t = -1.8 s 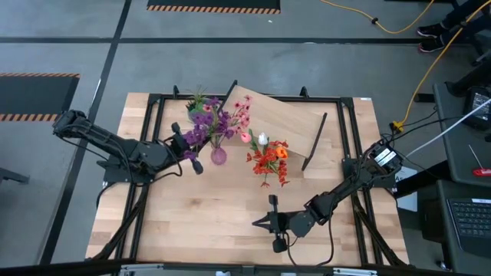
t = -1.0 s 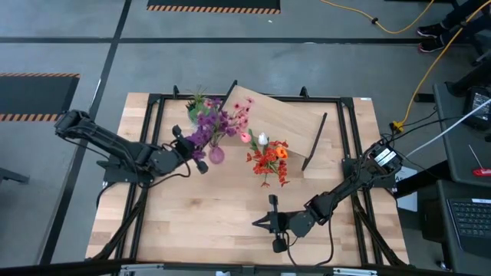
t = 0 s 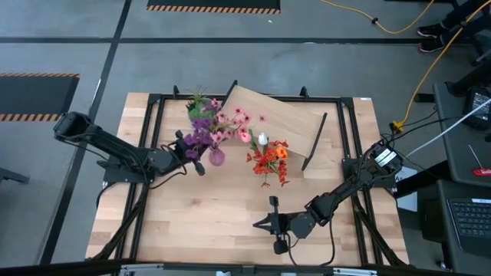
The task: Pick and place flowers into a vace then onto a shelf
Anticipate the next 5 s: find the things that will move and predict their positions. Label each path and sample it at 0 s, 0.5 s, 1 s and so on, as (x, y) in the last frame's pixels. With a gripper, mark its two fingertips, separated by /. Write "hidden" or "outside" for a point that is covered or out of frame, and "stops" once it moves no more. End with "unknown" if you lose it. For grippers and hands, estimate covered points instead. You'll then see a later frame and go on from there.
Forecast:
robot's left gripper: (211, 142)/(211, 142) (210, 141)/(212, 143) (209, 140)/(214, 147) (204, 147)/(207, 155) (199, 169)/(200, 176) (198, 172)/(198, 172) (198, 174)/(198, 175) (198, 172)/(198, 172) (201, 166)/(201, 166) stops
robot's right gripper: (254, 226)/(254, 226) (253, 225)/(253, 225) (253, 225)/(253, 225) (254, 225)/(253, 225) (263, 216)/(263, 216) (281, 197)/(281, 197) (283, 193)/(283, 193) (282, 187)/(282, 185) (278, 181)/(281, 169) (276, 179)/(279, 164) (266, 176)/(271, 162)

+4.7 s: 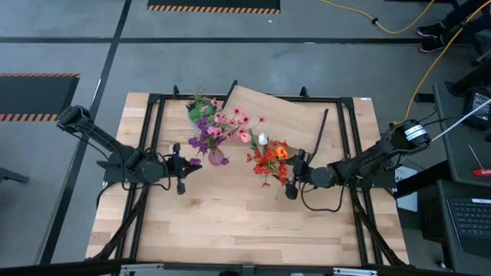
clear vase with red flowers and tulips: (267, 159) (265, 159) (263, 159) (267, 161) (272, 163) (277, 165) (284, 156) (291, 145) (298, 134) (306, 124) (310, 115)
robot's right gripper: (273, 175)/(277, 161) (262, 173)/(267, 160) (257, 169)/(263, 156) (258, 164)/(262, 156) (259, 167)/(263, 159) (267, 175)/(270, 166) (275, 177)/(277, 168) (277, 160)/(280, 150) (287, 136)/(290, 127) (291, 129)/(294, 120) (297, 124)/(301, 116)

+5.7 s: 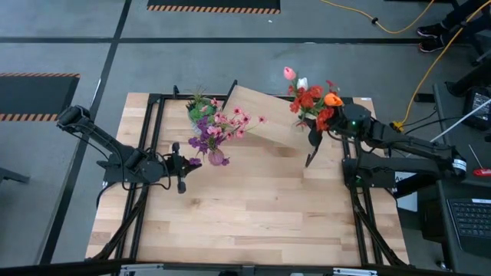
robot's left gripper: (202, 165)/(202, 165) (202, 165)/(202, 165) (202, 165)/(202, 165) (202, 165)/(202, 165) (202, 164)/(202, 165) (198, 151)/(201, 158) (197, 148)/(202, 159) (200, 147)/(205, 157) (208, 144)/(213, 154) (214, 144)/(218, 155) (217, 146)/(219, 152)
robot's right gripper: (299, 116)/(304, 109) (298, 115)/(303, 108) (297, 119)/(304, 108) (299, 120)/(306, 107) (310, 121)/(317, 110) (308, 130)/(309, 129) (294, 151)/(294, 150) (278, 171)/(278, 171) (274, 174)/(274, 174) stops

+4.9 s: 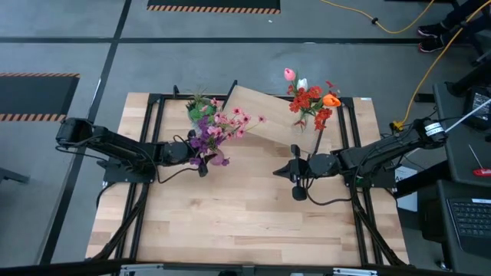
purple and pink flower bunch: (218, 132) (220, 133) (222, 134) (220, 117) (220, 89) (239, 74) (248, 73) (252, 73) (256, 74) (261, 71) (260, 71)
pink glass vase: (216, 155) (219, 154) (222, 152) (224, 137) (227, 115) (238, 102) (244, 103) (247, 104) (248, 106) stops
robot's left gripper: (216, 145)/(219, 154) (219, 151)/(220, 156) (220, 150)/(221, 155) (226, 131)/(228, 136) (223, 106)/(226, 110) (238, 89)/(241, 93) (245, 90)/(248, 94) (246, 92)/(249, 96) (249, 95)/(252, 100) (248, 95)/(253, 103) (228, 96)/(232, 102)

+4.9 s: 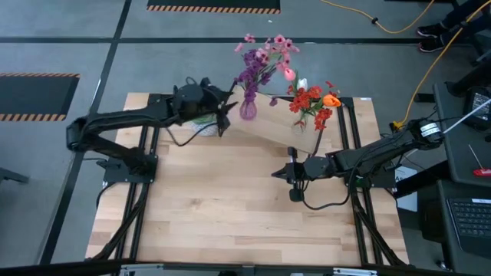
robot's left gripper: (235, 94)/(239, 103) (211, 126)/(211, 126) (200, 142)/(201, 142) (192, 138)/(192, 138) stops
robot's right gripper: (272, 176)/(272, 176) (281, 168)/(281, 168) (287, 166)/(287, 165) (300, 159)/(300, 159) (310, 158)/(310, 158) (310, 160)/(310, 160) (309, 161)/(309, 161) (309, 161)/(309, 161) (308, 167)/(308, 167) stops

